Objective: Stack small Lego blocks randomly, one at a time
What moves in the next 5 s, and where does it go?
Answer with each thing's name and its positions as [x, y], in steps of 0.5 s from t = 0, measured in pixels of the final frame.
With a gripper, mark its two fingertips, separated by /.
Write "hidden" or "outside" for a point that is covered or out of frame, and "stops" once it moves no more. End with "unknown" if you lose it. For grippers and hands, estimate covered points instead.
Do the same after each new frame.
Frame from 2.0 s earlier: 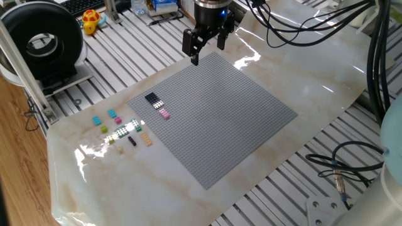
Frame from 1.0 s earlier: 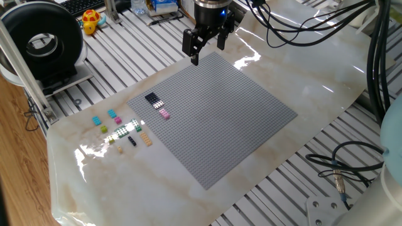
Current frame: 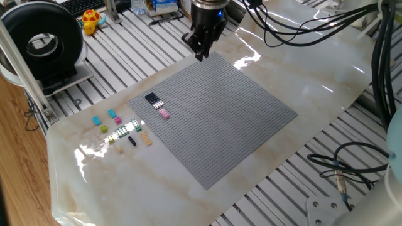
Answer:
gripper: [198, 59]/[203, 55] [197, 61]/[203, 57] [199, 62]/[206, 58] [186, 68]/[196, 62] [180, 74]/[189, 69] [166, 83]/[176, 77] [161, 90]/[173, 84] [147, 102]/[159, 97] [136, 111]/[151, 105] [128, 119]/[142, 113] [115, 125]/[130, 119]

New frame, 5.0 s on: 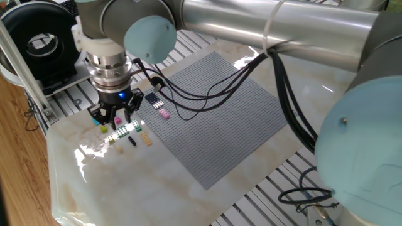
gripper: [114, 126]/[129, 120] [110, 129]/[125, 123] [110, 130]/[123, 124] [107, 133]/[120, 128] [102, 138]/[115, 133] [101, 139]/[113, 134] [103, 138]/[115, 133] [104, 138]/[116, 133] [105, 139]/[116, 135] [105, 140]/[116, 136] [112, 137]/[113, 137]

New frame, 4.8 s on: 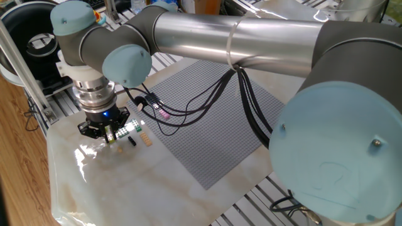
lime green Lego brick: [111, 139] [110, 137] [108, 134] [115, 128] [130, 117] [146, 106] [156, 101] [163, 99] [168, 98] stops
gripper: [110, 138]/[112, 138] [111, 136]/[111, 136] [107, 136]/[108, 135] [112, 128]/[113, 127] [131, 115]/[131, 115] [145, 105]/[146, 105] [154, 100]/[155, 100] [161, 99]/[162, 99] [168, 97]/[169, 97] stops

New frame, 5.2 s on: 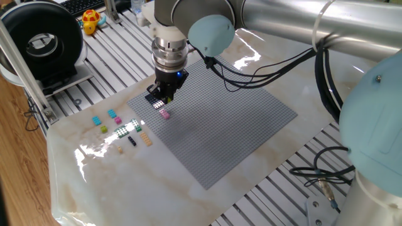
lime green Lego brick: [168, 100] [170, 101] [169, 104] [169, 107] [170, 108] [170, 108] [170, 108] [170, 108] [171, 107] [173, 102] [175, 105]
gripper: [167, 100]/[167, 100] [168, 101]/[168, 100] [169, 103]/[169, 103] [168, 106]/[169, 106] [169, 107]/[169, 107] [169, 107]/[170, 107] [169, 107]/[169, 107] [169, 108]/[169, 108] [170, 107]/[170, 107] [173, 103]/[173, 103] [174, 106]/[174, 105]

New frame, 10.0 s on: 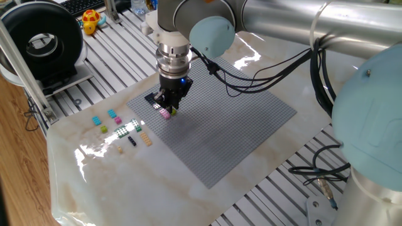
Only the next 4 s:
gripper: [169, 111]/[176, 107] [173, 109]/[173, 108] [173, 109]/[173, 109] [172, 110]/[173, 109] [174, 107]/[175, 107] [171, 102]/[172, 101] [168, 94]/[168, 94] [168, 91]/[168, 91] [172, 88]/[173, 88]

